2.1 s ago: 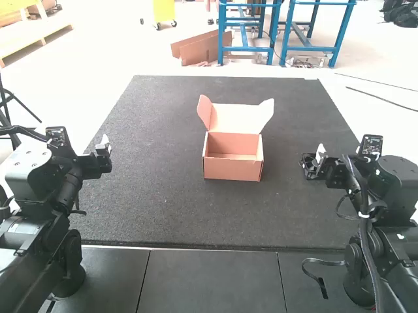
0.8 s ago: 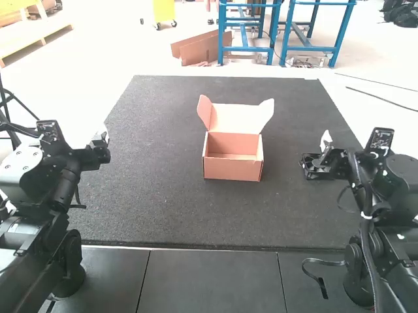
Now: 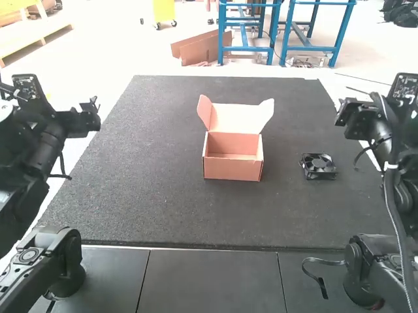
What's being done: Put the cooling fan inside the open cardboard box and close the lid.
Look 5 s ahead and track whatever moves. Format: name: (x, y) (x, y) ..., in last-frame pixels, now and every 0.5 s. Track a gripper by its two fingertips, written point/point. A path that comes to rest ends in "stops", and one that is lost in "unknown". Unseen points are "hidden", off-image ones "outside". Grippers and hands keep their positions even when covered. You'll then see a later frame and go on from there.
black cooling fan: (319, 166) (319, 166) (319, 166) (319, 166) (319, 166) (319, 166) (319, 166) (319, 166) (320, 167) (326, 167) (321, 157)
robot's left gripper: (57, 97)/(98, 94) (56, 89)/(99, 86) (64, 82)/(106, 83) (70, 88)/(110, 95) (78, 92)/(116, 92) (83, 95)/(120, 90) (79, 93)/(117, 90) (76, 92)/(115, 90) (76, 92)/(114, 90) (76, 93)/(115, 93) (80, 97)/(118, 97)
robot's right gripper: (343, 98)/(384, 101) (346, 82)/(388, 88) (335, 100)/(374, 101) (340, 100)/(378, 103) (348, 130)/(383, 131) (341, 144)/(372, 142) (334, 157)/(362, 156) (331, 161)/(358, 160) (334, 168)/(354, 168) (341, 170)/(341, 170) (342, 150)/(342, 150)

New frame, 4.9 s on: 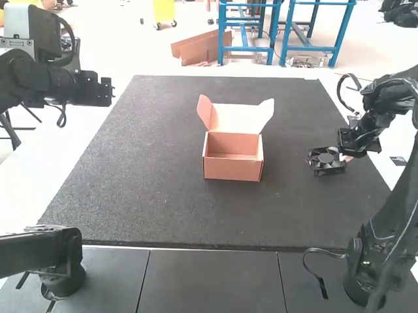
black cooling fan: (326, 161) (302, 142) (270, 123) (240, 124) (232, 132) (233, 145) (234, 156) stops
robot's left gripper: (77, 95)/(115, 94) (87, 104)/(124, 106) (83, 108)/(121, 110) (77, 114)/(116, 116) (77, 114)/(116, 116) (77, 115)/(116, 116) (81, 116)/(119, 117) (91, 104)/(127, 106) (112, 99)/(145, 102) (131, 97)/(162, 101) (151, 95)/(179, 99)
robot's right gripper: (342, 160)/(342, 160) (329, 133)/(329, 133) (289, 127)/(289, 127) (255, 124)/(255, 124) (247, 134)/(247, 134) (248, 143)/(248, 143) (229, 131)/(254, 139) (253, 98)/(279, 106) (277, 97)/(304, 103) (276, 97)/(303, 103) (268, 93)/(292, 100)

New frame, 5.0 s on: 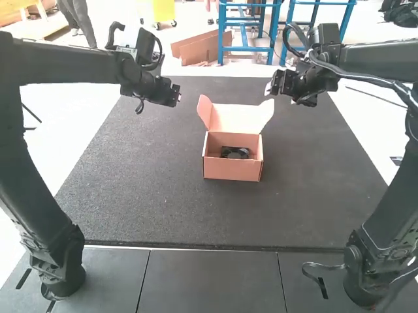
robot's left gripper: (151, 95)/(179, 99) (165, 94)/(192, 98) (168, 99)/(194, 103) (181, 97)/(207, 101) (177, 99)/(203, 103) (167, 86)/(194, 89) (167, 94)/(194, 99) (178, 100)/(204, 102) (180, 101)/(206, 102) stops
robot's right gripper: (268, 93)/(292, 100) (263, 96)/(287, 104) (262, 97)/(284, 105) (262, 98)/(283, 105) (261, 100)/(282, 108) (261, 103)/(282, 110) (261, 103)/(282, 110) (262, 102)/(284, 110) (263, 100)/(282, 106) (268, 104)/(276, 106) (270, 99)/(276, 100)

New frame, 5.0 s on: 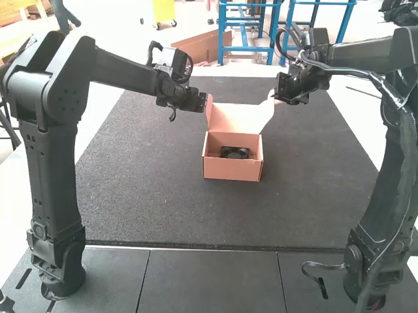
robot's left gripper: (180, 103)/(205, 105) (180, 104)/(205, 105) (180, 104)/(205, 105) (179, 101)/(205, 102) (177, 95)/(203, 96) (178, 98)/(204, 100) (181, 108)/(207, 110) (181, 108)/(207, 110) (182, 115)/(208, 118) (185, 123)/(211, 126) (179, 131)/(205, 135)
robot's right gripper: (270, 99)/(276, 100) (270, 99)/(274, 100) (271, 102)/(271, 102) (272, 101)/(272, 101) (270, 104)/(270, 104) (272, 108)/(272, 108) (273, 113)/(273, 113) (268, 121)/(268, 121) (267, 130)/(267, 130) (265, 138)/(266, 138) (264, 150)/(266, 150)

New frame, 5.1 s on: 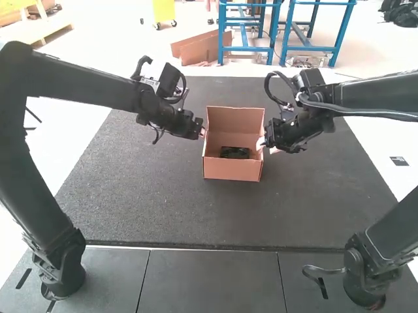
cardboard box with hinged lid: (234, 143) (234, 143) (234, 144) (234, 147) (233, 154) stops
robot's left gripper: (178, 130)/(205, 134) (160, 104)/(188, 111) (187, 85)/(215, 93) (204, 101)/(229, 108) (204, 120)/(229, 126) (204, 135)/(228, 141) (198, 93)/(224, 96) (160, 37)/(190, 44) (97, 72)/(135, 79) (82, 97)/(120, 97) (97, 136)/(131, 136)
robot's right gripper: (259, 147)/(271, 150) (263, 128)/(289, 133) (309, 98)/(339, 103) (310, 107)/(339, 111) (305, 112)/(334, 117) (305, 116)/(334, 121) (303, 102)/(332, 107) (310, 74)/(342, 75) (327, 96)/(364, 97) (335, 125)/(374, 127) (325, 141)/(362, 141)

